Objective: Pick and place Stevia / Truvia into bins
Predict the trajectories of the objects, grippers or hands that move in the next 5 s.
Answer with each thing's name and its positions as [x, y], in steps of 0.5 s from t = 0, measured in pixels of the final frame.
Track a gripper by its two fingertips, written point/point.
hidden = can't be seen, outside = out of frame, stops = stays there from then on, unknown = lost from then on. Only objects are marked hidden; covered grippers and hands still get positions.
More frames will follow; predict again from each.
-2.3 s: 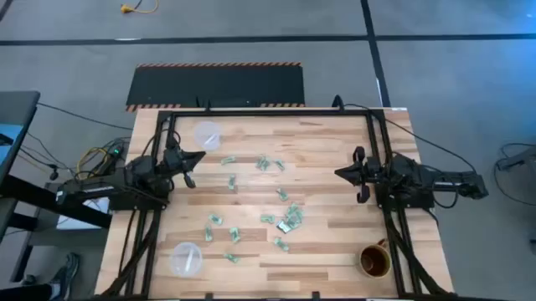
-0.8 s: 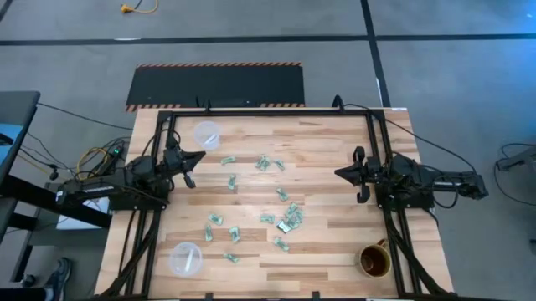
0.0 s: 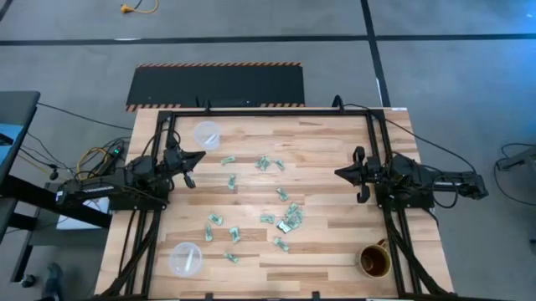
robot's left gripper: [206, 154]/[206, 154] [206, 154]/[206, 154] [206, 154]/[206, 154] [207, 157]/[207, 157] [201, 155]/[201, 155] [231, 166]/[231, 167] [265, 177]/[265, 180] [277, 189]/[274, 198] [284, 189]/[280, 198] stops
robot's right gripper: [335, 172]/[335, 172] [335, 172]/[335, 172] [335, 172]/[335, 172] [335, 171]/[335, 171] [347, 161]/[347, 161] [348, 161]/[348, 161] [346, 164]/[346, 164] [341, 167]/[341, 167] stops

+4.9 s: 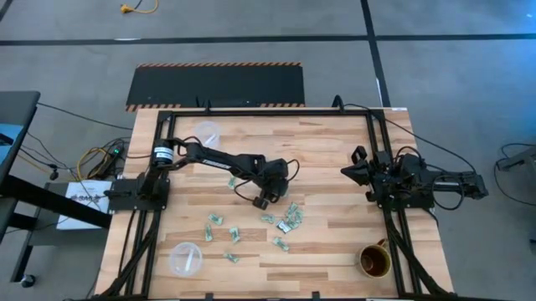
green sweetener packet: hidden hidden [258, 182] hidden hidden hidden hidden hidden [185, 262] stops
robot's left gripper: [281, 192]/[278, 197] [282, 193]/[282, 193] [269, 177]/[269, 177] [229, 197]/[229, 197] [195, 238]/[195, 238] [185, 255]/[185, 256] [182, 256]/[183, 262] [209, 221]/[211, 230] [235, 226]/[231, 234] [234, 232]/[229, 239] [238, 232]/[234, 237]

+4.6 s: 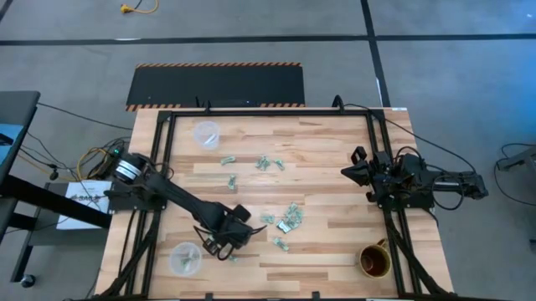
robot's left gripper: [235, 233]/[230, 239] [239, 231]/[236, 235] [242, 230]/[242, 230] [226, 229]/[226, 229] [190, 249]/[190, 249] [187, 257]/[187, 257] [187, 253]/[187, 255] [197, 246]/[197, 253] [223, 225]/[221, 234] [228, 236]/[225, 245] [232, 247]/[229, 256]

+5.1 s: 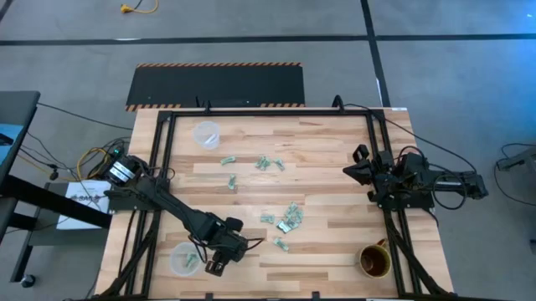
robot's left gripper: [234, 250]/[230, 258] [233, 256]/[229, 264] [236, 252]/[234, 256] [235, 249]/[235, 249] [224, 228]/[224, 228] [197, 241]/[197, 241] [186, 257]/[186, 257] [185, 259]/[185, 259] [181, 251]/[183, 257] [198, 213]/[200, 220] [235, 223]/[234, 226]

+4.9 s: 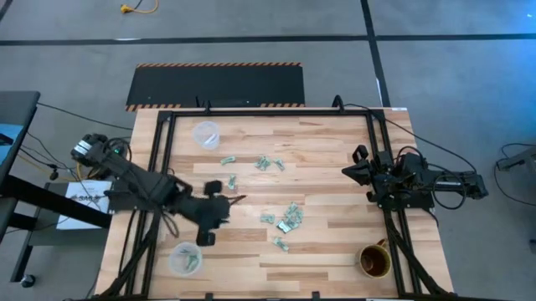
green sweetener packet: hidden [215, 219] [215, 219] [215, 219] [215, 219] hidden hidden hidden hidden hidden [189, 259]
robot's left gripper: [230, 217]/[229, 221] [216, 221]/[216, 223] [218, 215]/[216, 220] [220, 215]/[217, 224] [220, 212]/[219, 218] [223, 210]/[223, 210] [214, 223]/[214, 223] [191, 249]/[191, 249] [190, 253]/[190, 256] [191, 254]/[192, 259] [208, 219]/[207, 226]

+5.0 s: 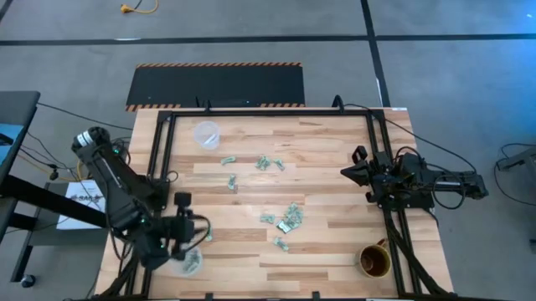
robot's left gripper: [208, 219]/[207, 226] [208, 209]/[208, 215] [211, 219]/[209, 223] [212, 222]/[211, 224] [210, 233]/[209, 234] [210, 224]/[206, 229] [212, 226]/[205, 231] [214, 227]/[211, 229] [214, 227]/[214, 227] [216, 225]/[216, 225] [193, 252]/[193, 252]

